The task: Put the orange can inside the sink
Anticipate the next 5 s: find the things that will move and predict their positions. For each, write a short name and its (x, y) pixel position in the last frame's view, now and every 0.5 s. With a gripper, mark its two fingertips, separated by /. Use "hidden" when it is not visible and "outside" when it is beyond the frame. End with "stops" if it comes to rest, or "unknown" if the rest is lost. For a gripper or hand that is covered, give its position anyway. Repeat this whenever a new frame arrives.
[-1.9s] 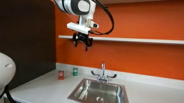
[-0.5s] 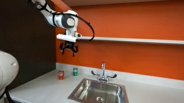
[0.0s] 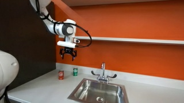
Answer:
gripper: (73, 60)/(64, 59) (71, 65)/(62, 63) (69, 68)/(60, 67) (68, 70)/(59, 69) (67, 72)/(58, 72) (66, 72)/(57, 73) stops

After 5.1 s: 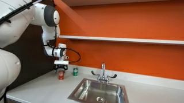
orange-red soda can: (61, 75) (61, 75) (61, 75) (62, 75) (61, 74) (61, 73) (62, 71) (63, 72) (67, 72) (72, 73) (77, 74)
gripper: (65, 73)/(57, 73) (64, 73)/(59, 73) (65, 73)/(59, 73) (65, 73)/(59, 73) (65, 72)/(60, 72) (64, 70)/(59, 71) (65, 69)/(59, 69) (66, 69)/(60, 70) (67, 70)/(62, 70) (73, 71)/(67, 71) (80, 73)/(74, 72)

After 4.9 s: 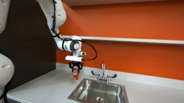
orange-red soda can: (76, 74) (83, 76) (87, 79) (90, 81) (92, 83) (93, 87) (92, 90) (91, 93) (91, 96) stops
gripper: (79, 72)/(73, 72) (87, 75)/(81, 74) (90, 77)/(85, 76) (93, 79)/(87, 78) (96, 81)/(91, 80) (96, 86)/(91, 84) (95, 89)/(90, 87) (94, 92)/(89, 90) (94, 95)/(89, 92) stops

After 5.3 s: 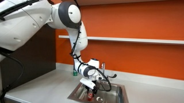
gripper: (93, 96)/(88, 93) (93, 97)/(88, 94) (95, 96)/(87, 92) (96, 93)/(89, 89) (97, 87)/(90, 84) (94, 84)/(87, 81) (89, 83)/(81, 81) (85, 82)/(77, 80) (83, 81)/(74, 79) (82, 80)/(72, 78) (80, 78)/(70, 76)

